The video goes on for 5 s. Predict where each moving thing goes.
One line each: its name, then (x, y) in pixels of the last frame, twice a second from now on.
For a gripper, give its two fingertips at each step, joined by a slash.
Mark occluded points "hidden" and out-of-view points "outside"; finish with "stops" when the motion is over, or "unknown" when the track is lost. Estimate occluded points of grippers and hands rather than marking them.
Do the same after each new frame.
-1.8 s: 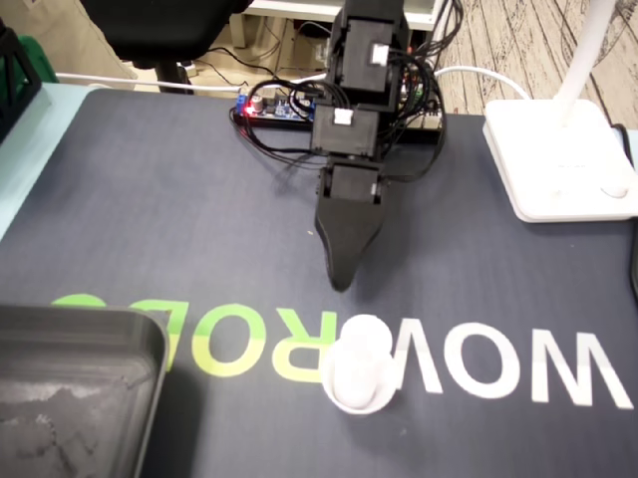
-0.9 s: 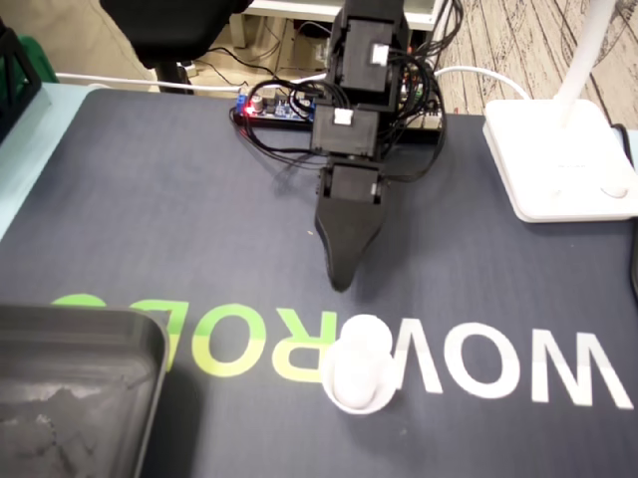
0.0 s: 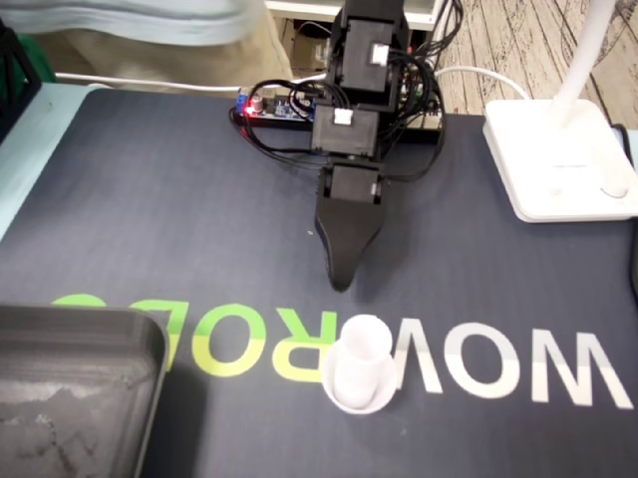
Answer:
black robot gripper: (339, 286)/(341, 290) (339, 286)/(341, 290) (339, 286)/(341, 290) (337, 287)/(346, 288) (334, 290)/(356, 284) (331, 293)/(365, 281) (331, 280)/(390, 273) (331, 267)/(415, 265) (328, 274)/(427, 275) (321, 309)/(419, 311) (317, 348)/(414, 352)

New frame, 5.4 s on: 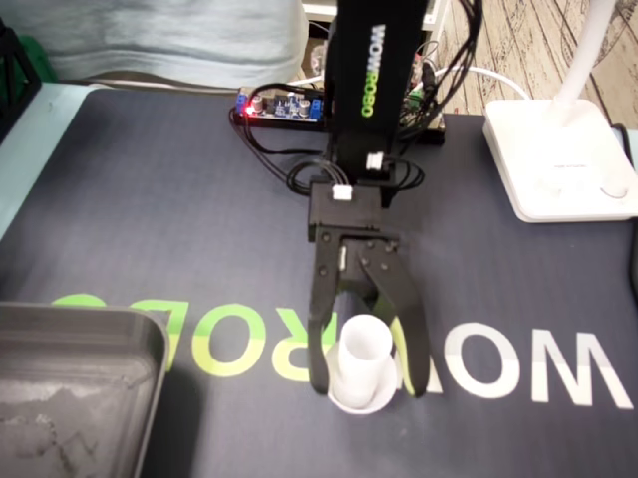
white plastic tube: (361, 362) (361, 362) (357, 367) (351, 366) (347, 365) (345, 367) (343, 368) (323, 356) (299, 341) (274, 326) hidden
white cup: (362, 375) (363, 375) (354, 380) (348, 383) (346, 383) (345, 383) (343, 382) (345, 379) (348, 376) (350, 372) (351, 371)
black robot gripper: (321, 392)/(417, 395) (327, 408)/(421, 409) (327, 410)/(395, 416) (324, 410)/(377, 417) (320, 409)/(371, 417) (316, 410)/(371, 417) (312, 410)/(370, 418) (289, 402)/(344, 411) (262, 392)/(312, 402) (235, 382)/(280, 393) outside

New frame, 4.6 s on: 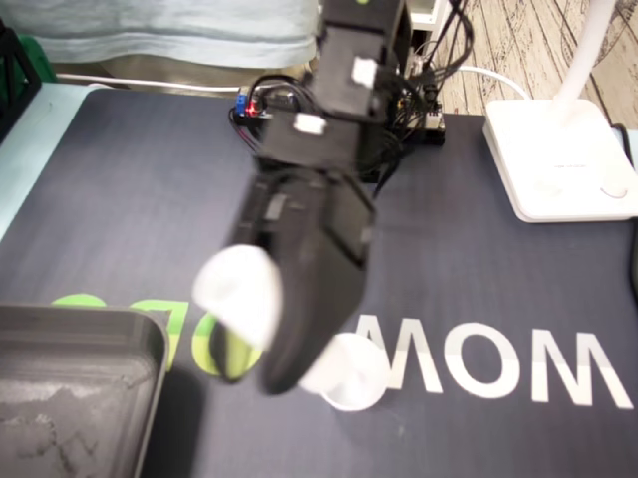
white plastic tube: (269, 323) hidden hidden hidden hidden hidden (256, 345) (366, 331) (359, 350) (356, 361) (354, 361)
black robot gripper: (229, 380)/(273, 391) outside outside outside outside outside (218, 398)/(254, 410) (336, 383)/(392, 391) (332, 395)/(379, 400) (328, 410)/(389, 416) (312, 354)/(377, 357)

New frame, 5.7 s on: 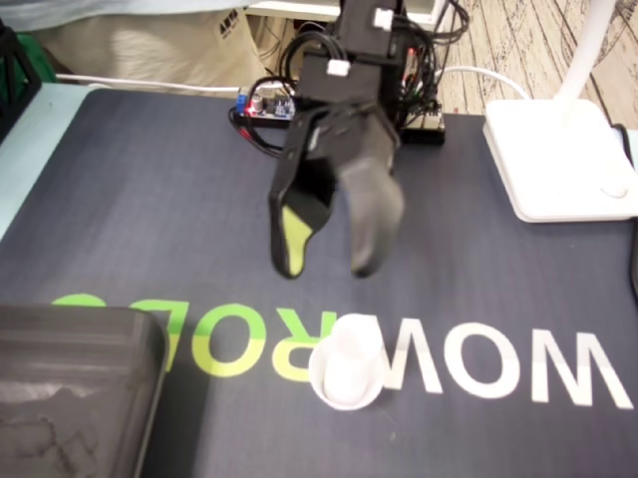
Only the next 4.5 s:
black robot gripper: (290, 276)/(361, 275) (308, 280)/(355, 283) (325, 285)/(348, 291) (336, 285)/(350, 294) (342, 283)/(357, 294) stops

